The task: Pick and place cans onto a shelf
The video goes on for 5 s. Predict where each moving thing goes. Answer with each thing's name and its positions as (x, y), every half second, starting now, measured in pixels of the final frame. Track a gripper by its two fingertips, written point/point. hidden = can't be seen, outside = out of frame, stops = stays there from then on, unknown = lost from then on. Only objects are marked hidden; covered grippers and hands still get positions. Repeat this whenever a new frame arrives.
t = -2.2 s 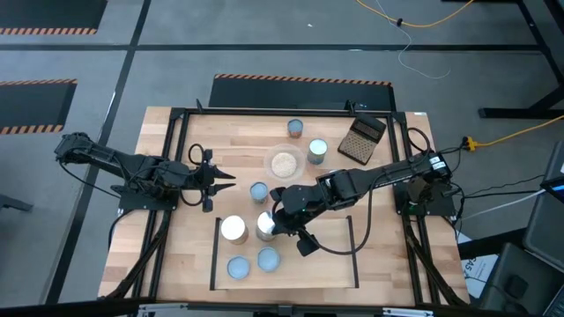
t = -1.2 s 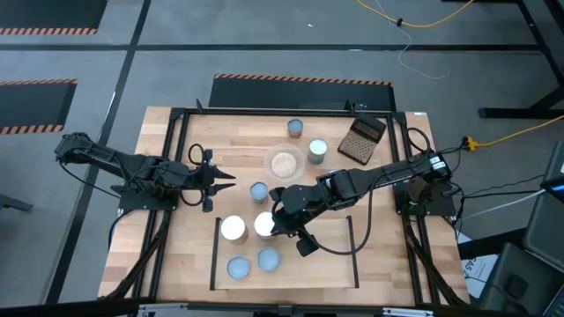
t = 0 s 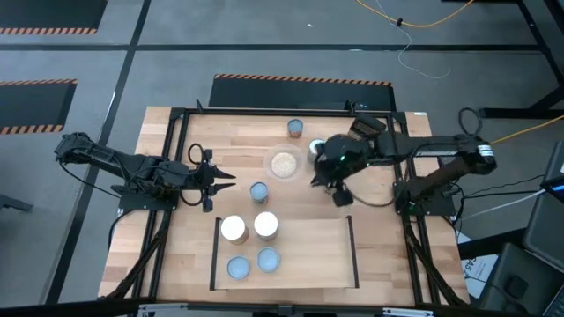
red can with blue lid: (259, 193) (259, 193) (259, 193) (259, 193) (259, 193) (259, 193) (260, 193) (260, 193) (261, 193) (264, 192) (272, 183)
robot's left gripper: (236, 178)/(236, 183) (237, 161)/(238, 166) (241, 149)/(243, 153) (255, 147)/(256, 152) (264, 149)/(266, 156) (259, 169)/(262, 174) (255, 175)/(259, 180) (255, 177)/(258, 183) (256, 180)/(259, 186) (262, 181)/(263, 183) (267, 176)/(267, 177)
robot's right gripper: (312, 187)/(311, 185) (319, 154)/(319, 152) (317, 151)/(317, 149) (313, 147)/(313, 145) stops

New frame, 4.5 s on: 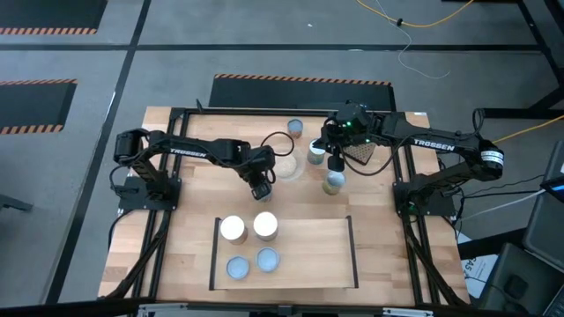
red can with blue lid: (264, 192) (272, 183) (280, 174) (286, 167) stops
robot's left gripper: (262, 181)/(263, 183) (267, 176)/(267, 177) (280, 159)/(280, 160) (283, 156)/(283, 157) stops
robot's right gripper: (313, 147)/(313, 145) (313, 147)/(313, 145) (313, 147)/(313, 145) (312, 146)/(312, 144) (310, 146)/(310, 139) (301, 159)/(298, 148) (292, 174)/(288, 163) (286, 185)/(282, 174) (284, 180)/(281, 169) (285, 178)/(283, 167) (286, 173)/(284, 162)

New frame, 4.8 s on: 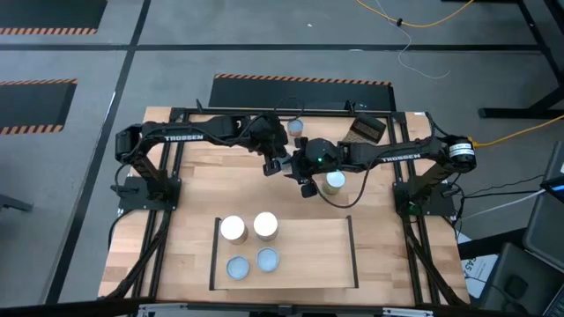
red can with blue lid: (288, 164) (288, 163) (287, 163) (287, 163) (287, 164) (287, 164) (285, 173) (279, 206) stops
robot's left gripper: (284, 153)/(284, 153) (284, 153)/(284, 153) (284, 152)/(284, 153) (284, 152)/(284, 153) (284, 152)/(284, 152) (284, 151)/(285, 153) (285, 149)/(286, 153) (285, 149)/(286, 153) (279, 151)/(280, 157) (262, 171)/(262, 177) (263, 185)/(263, 191)
robot's right gripper: (285, 175)/(283, 164) (288, 173)/(286, 162) (287, 172)/(286, 164) (286, 170)/(286, 166) (287, 170)/(286, 167) (287, 170)/(287, 167) (288, 170)/(288, 168) (288, 171)/(288, 168) (290, 172)/(289, 163) (295, 186)/(293, 178) (294, 201)/(290, 193)

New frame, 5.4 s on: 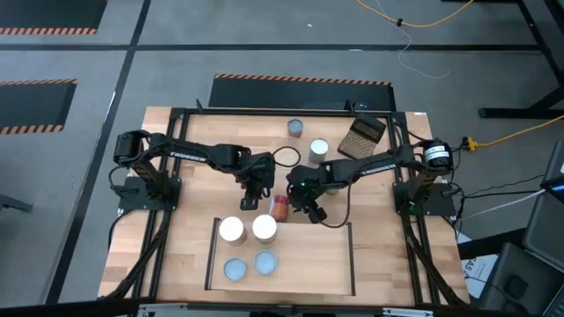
red can with blue lid: (279, 209) (279, 210) (279, 209) (278, 210) (272, 212) (271, 207) (269, 202) (269, 203) stops
robot's right gripper: (294, 212)/(290, 204) (290, 212)/(286, 204) (285, 200)/(282, 192) (282, 203)/(279, 195) (283, 202)/(280, 194) (289, 201)/(286, 193) (289, 196)/(286, 188) (286, 190)/(283, 182) (286, 192)/(283, 184) (287, 197)/(283, 189) (281, 202)/(278, 194)

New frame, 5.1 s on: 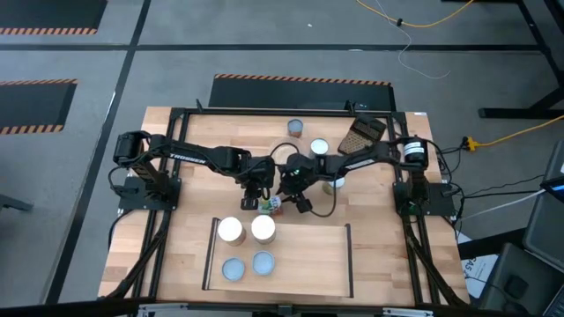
red can with blue lid: (270, 206) (267, 207) (266, 203) (265, 199) (282, 183) (300, 167) (311, 181) (328, 217) (330, 246) (332, 257) (333, 253)
robot's left gripper: (263, 188)/(262, 195) (263, 188)/(262, 195) (263, 188)/(262, 195) (262, 176)/(261, 183) (256, 161)/(256, 168) (255, 152)/(256, 159) stops
robot's right gripper: (280, 203)/(277, 196) (275, 202)/(272, 197) (274, 199)/(274, 199) (274, 188)/(273, 188) (282, 171)/(282, 171) (309, 158)/(309, 158) (323, 170)/(323, 169) (340, 207)/(340, 207) (343, 238)/(343, 237) (345, 245)/(345, 245) (356, 243)/(356, 242)

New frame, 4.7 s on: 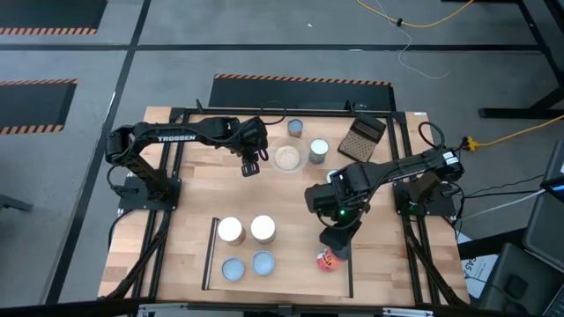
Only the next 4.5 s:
red can with blue lid: (332, 256) (333, 251) (334, 245) (335, 242) stops
robot's right gripper: (346, 245)/(346, 245) (355, 241)/(355, 241) (348, 233)/(349, 233) (348, 234)/(349, 232) (346, 234)/(347, 233) (345, 234)/(346, 232) (343, 231)/(345, 229) (345, 233)/(346, 231) (348, 230)/(349, 229) (353, 236)/(354, 235)

